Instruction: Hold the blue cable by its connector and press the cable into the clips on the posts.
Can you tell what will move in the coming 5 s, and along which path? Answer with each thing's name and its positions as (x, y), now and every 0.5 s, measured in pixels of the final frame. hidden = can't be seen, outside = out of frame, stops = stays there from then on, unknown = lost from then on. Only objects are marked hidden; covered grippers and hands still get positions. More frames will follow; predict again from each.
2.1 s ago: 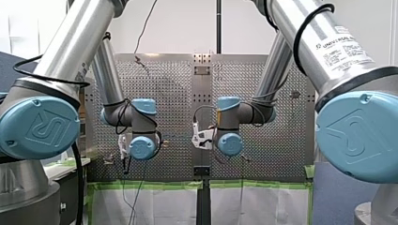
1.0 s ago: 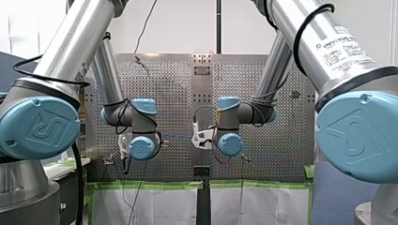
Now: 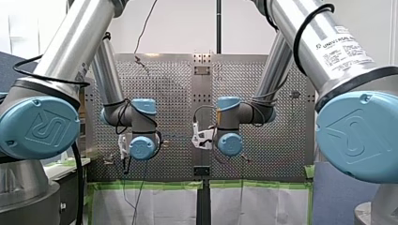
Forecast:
blue cable: (147, 165) (147, 165) (147, 165) (147, 165) (147, 165) (146, 168) (144, 169) (142, 170) (141, 167) (138, 155) (136, 143)
robot's left gripper: (157, 137) (157, 137) (157, 137) (157, 137) (157, 137) (157, 137) (154, 140) (152, 146) (150, 141) (145, 126) (146, 105)
robot's right gripper: (212, 133) (212, 133) (212, 133) (212, 133) (212, 134) (210, 152) (210, 153) (210, 153) (203, 142) (203, 119) (200, 91)

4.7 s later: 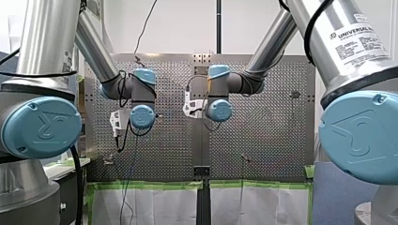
blue cable: (137, 149) (135, 138) (131, 130) (124, 124) (121, 123) (118, 120) (114, 117) (117, 119) stops
robot's left gripper: (146, 118) (144, 97) (141, 75) (136, 71) (130, 68) (125, 57) (117, 55) (121, 63) (119, 62) (121, 63) (123, 63)
robot's right gripper: (202, 108) (201, 83) (201, 83) (195, 71) (191, 66) (186, 57) (184, 59) (183, 61) (184, 61) (187, 61) (192, 62)

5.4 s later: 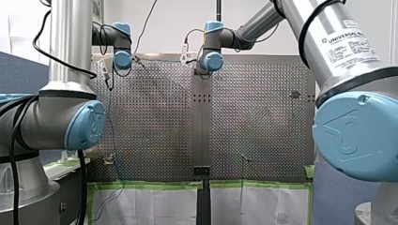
blue cable: (117, 121) (118, 121) (119, 121) (120, 121) (122, 121) (124, 121) stops
robot's left gripper: (125, 64) (122, 65) (124, 66) (124, 67) (123, 70) (128, 71) (128, 69) (128, 57) (133, 59) stops

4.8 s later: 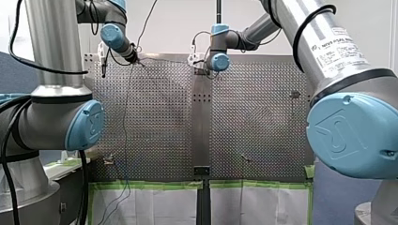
robot's left gripper: (134, 58) (134, 58) (140, 53) (152, 50) (154, 67) (151, 64) (150, 67) (149, 61) (149, 61) (151, 66) (150, 65)

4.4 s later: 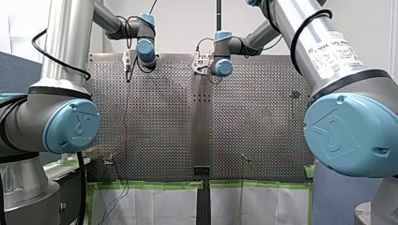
blue cable: (126, 121) (126, 121) (126, 121) (126, 121) (125, 121) (126, 122) (128, 123) (133, 125) (140, 126) (147, 128) (151, 129)
robot's left gripper: (151, 65) (150, 66) (151, 65) (153, 70) (158, 80) (164, 104) (168, 121) (177, 129) (185, 137) (197, 144) (209, 152)
robot's right gripper: (205, 69) (205, 69) (204, 69) (208, 79) (212, 92) (214, 101) (224, 115) (237, 143) (253, 166) (267, 174) (271, 176)

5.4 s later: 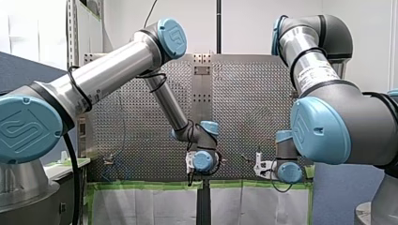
blue cable: (153, 130) (155, 131) (158, 130) (160, 128) (162, 127) (163, 126) stops
robot's left gripper: (217, 158) (225, 171) (223, 172) (228, 171) (229, 168) (229, 168) (231, 162) (232, 160) (230, 160) (230, 159) (226, 156)
robot's right gripper: (274, 169) (270, 166) (274, 171) (278, 167) (280, 166) (281, 162) (281, 158) (281, 157) (283, 156) (284, 155) (285, 152)

